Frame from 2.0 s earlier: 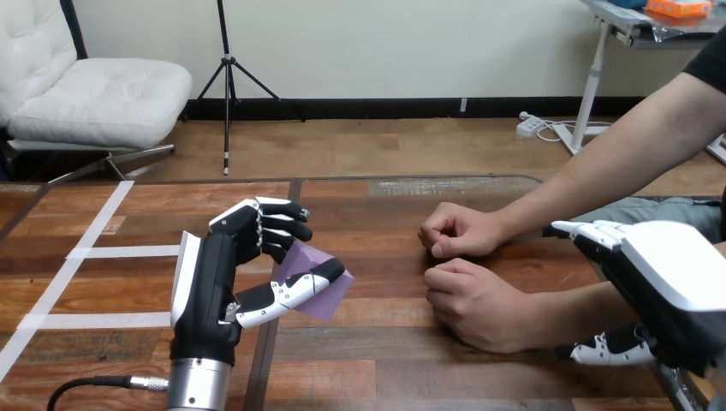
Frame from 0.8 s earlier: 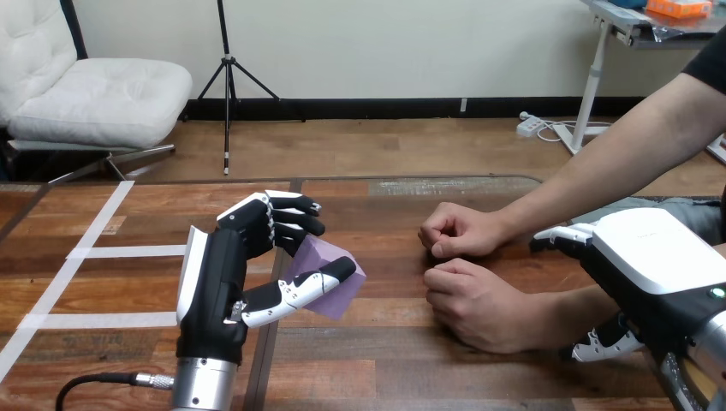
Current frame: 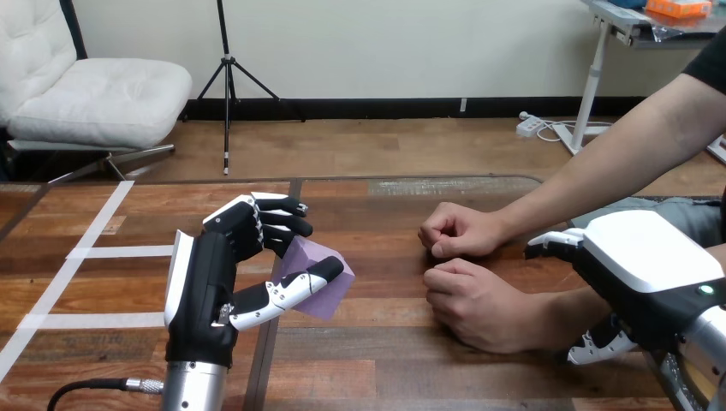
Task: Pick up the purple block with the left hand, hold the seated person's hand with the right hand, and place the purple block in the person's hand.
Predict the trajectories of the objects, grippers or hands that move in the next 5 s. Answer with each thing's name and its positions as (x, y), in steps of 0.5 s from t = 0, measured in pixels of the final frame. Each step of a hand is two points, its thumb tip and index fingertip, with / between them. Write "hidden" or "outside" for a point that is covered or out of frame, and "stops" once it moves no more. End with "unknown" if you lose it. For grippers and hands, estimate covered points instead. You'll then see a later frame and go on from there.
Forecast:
right robot hand: (558, 357)/(525, 253) (558, 357)/(523, 255) (557, 359)/(523, 260) (571, 361)/(536, 270) (577, 366)/(546, 282) (581, 370)/(550, 285) (586, 376)/(554, 291) (586, 377)/(554, 293) (582, 375)/(552, 292) (576, 371)/(549, 291) (575, 367)/(550, 291)

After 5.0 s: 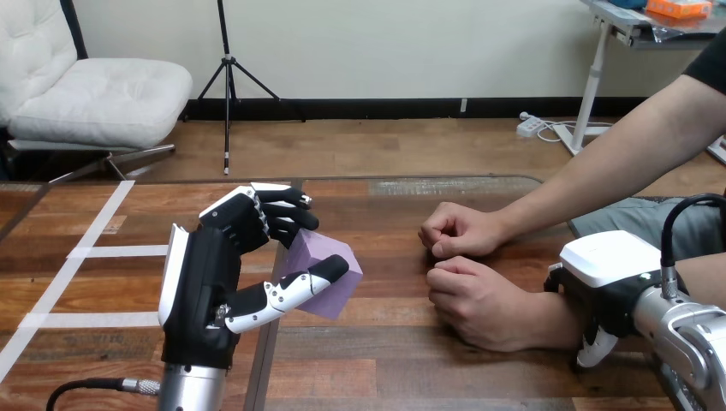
right robot hand: (575, 367)/(550, 291) (575, 362)/(555, 292) (572, 357)/(556, 292) (568, 354)/(558, 291) (566, 354)/(558, 290) (565, 354)/(558, 288) (565, 353)/(558, 288) (564, 354)/(557, 288) (562, 354)/(556, 288) (560, 353)/(554, 288) (558, 350)/(551, 288)

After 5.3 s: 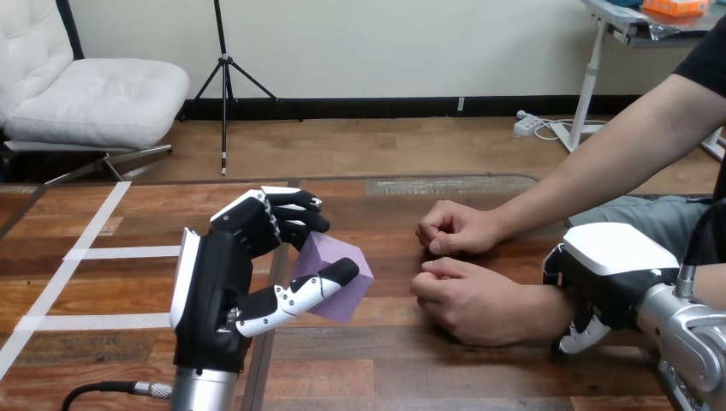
purple block: (334, 277) (344, 279) (352, 276) (353, 271) (353, 271) (353, 271) (354, 270) (355, 269) (364, 274) (380, 280) (391, 288)
left robot hand: (357, 267)/(321, 204) (368, 269)/(332, 207) (374, 267)/(339, 203) (377, 263)/(341, 199) (377, 263)/(341, 199) (377, 263)/(342, 198) (377, 262)/(342, 197) (378, 261)/(343, 196) (388, 265)/(355, 200) (406, 272)/(373, 205) (417, 280)/(386, 213)
right robot hand: (556, 349)/(549, 287) (548, 344)/(543, 286) (539, 341)/(533, 283) (530, 338)/(523, 279) (523, 336)/(515, 276) (516, 333)/(508, 273) (510, 330)/(502, 271) (503, 327)/(495, 267) (498, 324)/(490, 263) (494, 322)/(486, 260) (492, 323)/(483, 259)
human hand on the left: (423, 267)/(428, 290) (411, 269)/(417, 291) (405, 279)/(389, 305) (436, 307)/(362, 344) (443, 309)/(356, 355) (448, 311)/(349, 362) (440, 311)/(339, 356) (431, 307)/(330, 348) (424, 302)/(321, 341) (425, 308)/(318, 338) (429, 319)/(328, 340)

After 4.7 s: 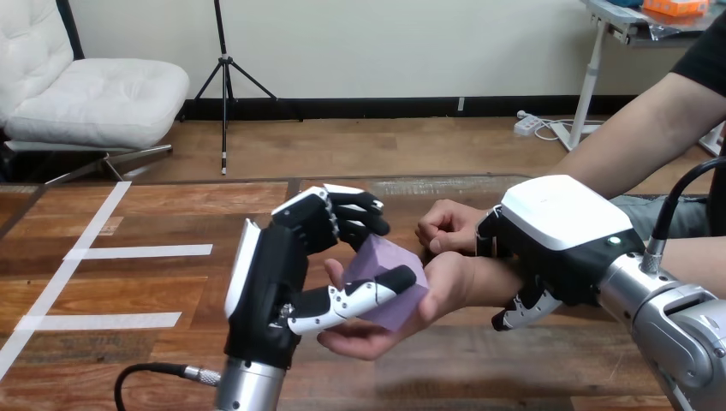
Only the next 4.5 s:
purple block: (387, 283) (393, 292) (399, 301) (402, 308) (403, 309) (400, 304) (400, 302) (401, 304) stops
left robot hand: (413, 275)/(381, 207) (420, 284)/(389, 216) (427, 292)/(397, 226) (431, 297)/(399, 233) (431, 301)/(402, 233) (434, 311)/(407, 236) (437, 321)/(412, 236) (439, 325)/(408, 227) (436, 330)/(404, 225) (434, 332)/(399, 224)
right robot hand: (493, 322)/(484, 259) (491, 324)/(482, 259) (489, 326)/(479, 259) (489, 330)/(478, 263) (491, 332)/(478, 265) (493, 333)/(470, 263) (496, 331)/(462, 252) (497, 335)/(456, 244) (499, 336)/(456, 236) (499, 333)/(457, 227)
human hand on the left: (427, 312)/(319, 337) (431, 324)/(334, 341) (435, 335)/(349, 345) (437, 341)/(355, 346) (438, 342)/(356, 349) (433, 341)/(360, 351) (436, 350)/(360, 348) (439, 355)/(362, 350) stops

